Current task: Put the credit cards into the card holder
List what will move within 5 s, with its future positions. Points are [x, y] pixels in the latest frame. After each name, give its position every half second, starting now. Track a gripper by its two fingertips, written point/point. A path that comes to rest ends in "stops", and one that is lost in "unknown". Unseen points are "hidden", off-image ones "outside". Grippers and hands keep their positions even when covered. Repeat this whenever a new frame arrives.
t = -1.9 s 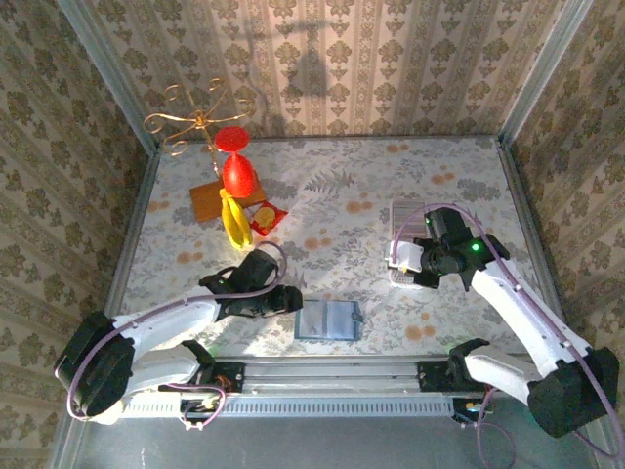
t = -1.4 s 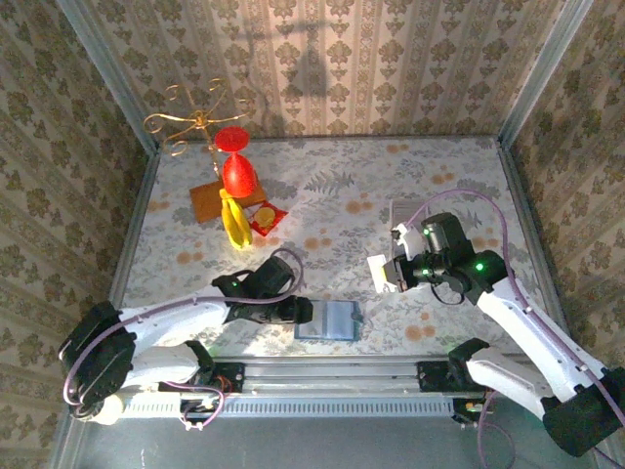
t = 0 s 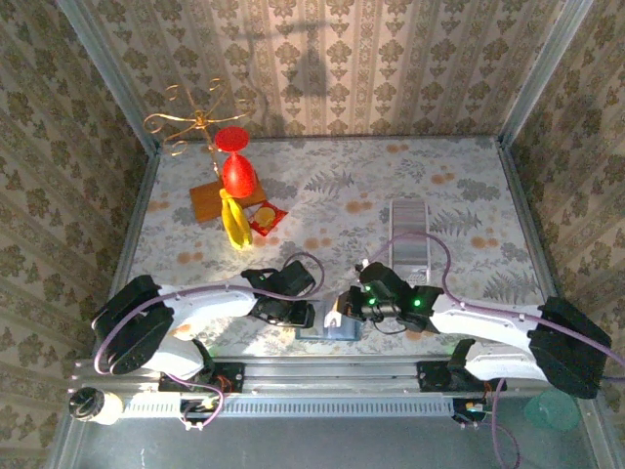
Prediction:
robot's right gripper: [338, 307]/[338, 307] [338, 305]/[338, 305] [340, 306]/[340, 306] [336, 307]/[336, 307] [338, 310]/[338, 310] [338, 312]/[338, 312] [337, 307]/[337, 307] [337, 307]/[337, 307] [335, 306]/[335, 306] [334, 316]/[334, 316] [331, 318]/[331, 318]

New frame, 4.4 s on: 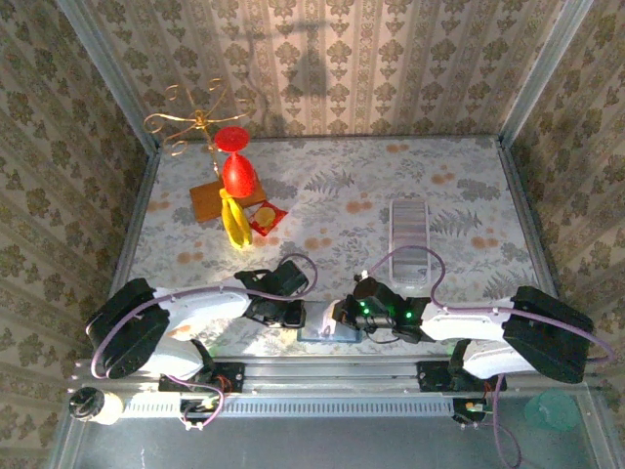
white credit card: [329, 318] [325, 320] [322, 321] [320, 321] [319, 321] [313, 321] [313, 321] [313, 321] [311, 321] stops
robot's right gripper: [334, 314]/[334, 314] [332, 318]/[332, 318] [328, 319]/[328, 319] [323, 318]/[330, 321] [329, 320]/[332, 321] [320, 317]/[324, 318] [329, 321]/[341, 323] [334, 326]/[349, 328] [320, 319]/[334, 322] [310, 315]/[322, 319] [305, 317]/[317, 320]

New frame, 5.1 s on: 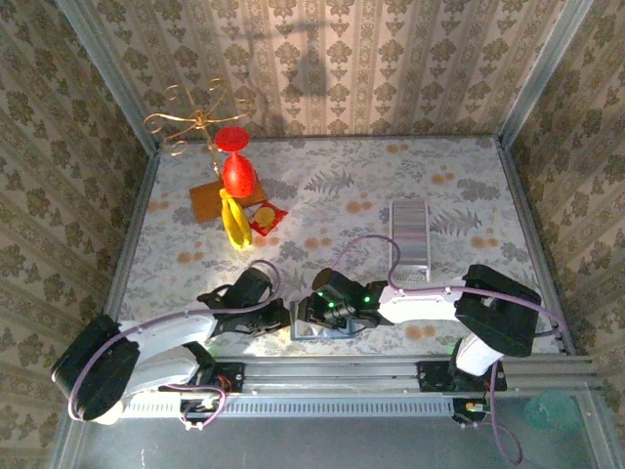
white credit card: [410, 275] [410, 275] [410, 275] hidden [409, 275] [408, 274] [406, 273] [402, 272] [393, 269] [367, 280] [344, 305]
robot's left gripper: [290, 321]/[290, 321] [272, 322]/[277, 319] [250, 319]/[257, 315] [261, 305]/[279, 301] [271, 303]/[289, 301] [271, 304]/[289, 302] [273, 303]/[290, 301] [274, 305]/[292, 303] [281, 310]/[304, 310] [284, 317]/[304, 319] [287, 319]/[305, 320]
robot's right gripper: [301, 316]/[313, 319] [287, 315]/[298, 317] [260, 306]/[270, 307] [339, 252]/[349, 242] [405, 275]/[413, 245] [405, 271]/[406, 245] [407, 264]/[407, 254] [409, 264]/[409, 264] [393, 266]/[393, 266] [368, 276]/[368, 276] [346, 302]/[346, 302]

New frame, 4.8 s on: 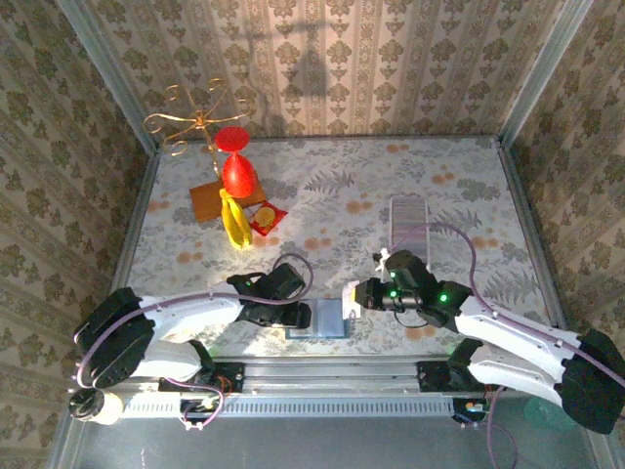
white credit card: [352, 300] [332, 312] [324, 307] [322, 308] [319, 312] [317, 316] [318, 317] [316, 319] [312, 319] [308, 319] [305, 319]
robot's left gripper: [287, 318]/[306, 320] [289, 320]/[303, 321] [291, 320]/[300, 321] [292, 320]/[300, 321] [293, 320]/[300, 321] [293, 320]/[301, 321] [294, 320]/[301, 321] [294, 320]/[300, 321] [294, 321]/[300, 321] [290, 320]/[297, 319] [285, 322]/[290, 321]
robot's right gripper: [354, 295]/[354, 295] [335, 306]/[335, 306] [328, 300]/[328, 300] [329, 302]/[329, 302] [323, 306]/[323, 306] [326, 312]/[326, 312] [322, 312]/[322, 312] [319, 315]/[330, 318] [319, 317]/[323, 318] [316, 318]/[321, 319] [317, 318]/[317, 318]

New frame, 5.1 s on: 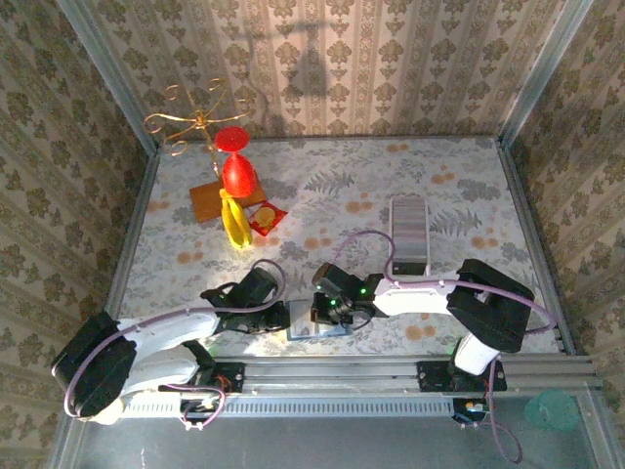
robot's left gripper: [286, 322]/[289, 322] [287, 322]/[290, 321] [288, 322]/[290, 321] [288, 322]/[290, 322] [289, 322]/[290, 321] [284, 317]/[284, 317] [275, 317]/[275, 317] [243, 300]/[244, 299] [258, 302]/[273, 298] [271, 295]/[286, 293] [269, 295]/[284, 293]
robot's right gripper: [315, 318]/[315, 318] [312, 317]/[317, 318] [330, 320]/[342, 322] [320, 319]/[334, 321] [304, 314]/[316, 316] [296, 311]/[306, 313] [286, 311]/[296, 313] [263, 302]/[273, 303] [340, 238]/[359, 226] [407, 263]/[415, 231] [408, 266]/[408, 235]

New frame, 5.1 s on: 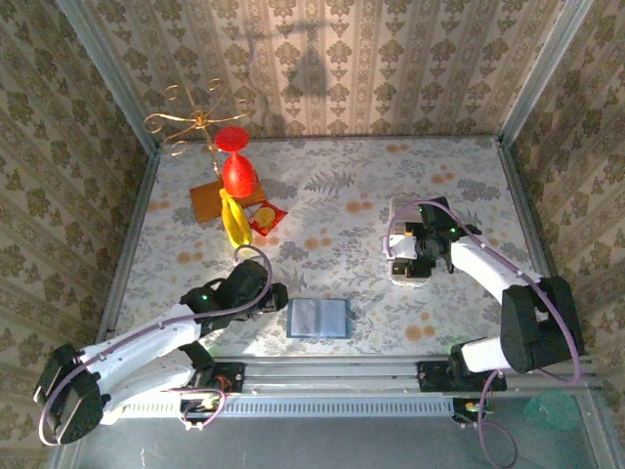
robot's left gripper: [269, 295]/[284, 293] [267, 297]/[282, 294] [267, 299]/[282, 296] [269, 301]/[285, 298] [271, 307]/[291, 305] stops
robot's right gripper: [408, 268]/[407, 237] [408, 263]/[407, 244] [410, 259]/[409, 251] [411, 259]/[411, 259] [414, 257]/[414, 256] [413, 257]/[413, 255] [413, 256]/[413, 249] [416, 261]/[415, 242] [419, 254]/[419, 249] [422, 266]/[419, 241] [415, 262]/[413, 246]

